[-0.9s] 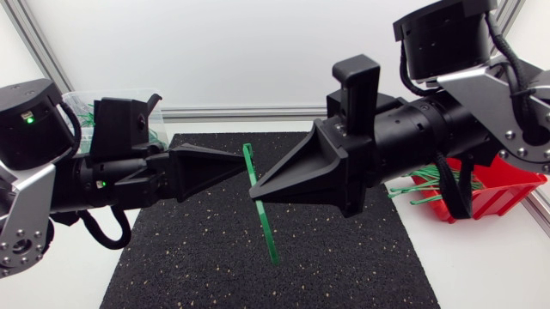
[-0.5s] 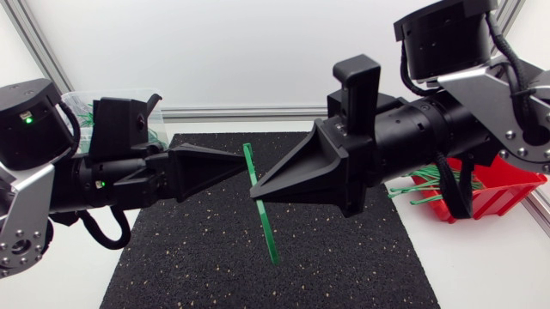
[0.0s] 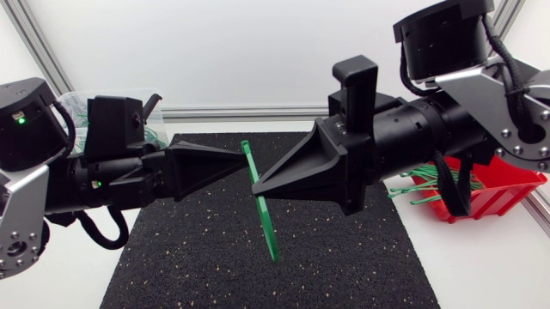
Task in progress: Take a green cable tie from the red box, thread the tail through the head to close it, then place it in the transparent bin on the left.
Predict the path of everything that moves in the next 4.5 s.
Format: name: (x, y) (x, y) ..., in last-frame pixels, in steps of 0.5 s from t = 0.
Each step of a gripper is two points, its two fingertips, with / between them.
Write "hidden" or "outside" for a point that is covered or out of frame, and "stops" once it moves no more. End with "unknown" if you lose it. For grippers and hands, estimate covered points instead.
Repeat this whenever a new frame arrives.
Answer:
green cable tie: (260, 201) (263, 205) (267, 220) (263, 220) (261, 224) (263, 234) (268, 243) (273, 240) (228, 186) (162, 124)
robot's left gripper: (251, 162)/(251, 162) (257, 168)/(257, 169) (266, 194)/(267, 194) (256, 183)/(256, 183) (258, 203)/(258, 204) (263, 214)/(263, 214) (265, 212)/(265, 213) (282, 250)/(283, 250) (233, 171)/(233, 172) (103, 64)/(103, 64)
robot's right gripper: (249, 192)/(249, 192) (248, 192)/(248, 192) (249, 193)/(249, 193) (238, 184)/(252, 212) (253, 150)/(267, 189) (247, 176)/(260, 200) (252, 194)/(255, 199) (257, 185)/(257, 185) (256, 189)/(276, 204) (272, 179)/(301, 182)

